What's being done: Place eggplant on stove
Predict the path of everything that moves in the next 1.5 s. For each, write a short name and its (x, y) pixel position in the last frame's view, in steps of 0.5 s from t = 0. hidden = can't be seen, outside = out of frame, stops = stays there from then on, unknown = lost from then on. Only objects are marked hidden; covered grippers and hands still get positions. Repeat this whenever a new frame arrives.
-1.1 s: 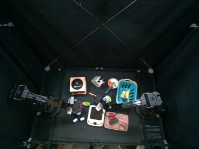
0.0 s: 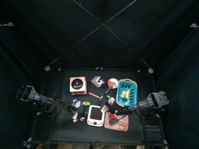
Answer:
robot's left gripper: (86, 114) (90, 114) (94, 114) (94, 113)

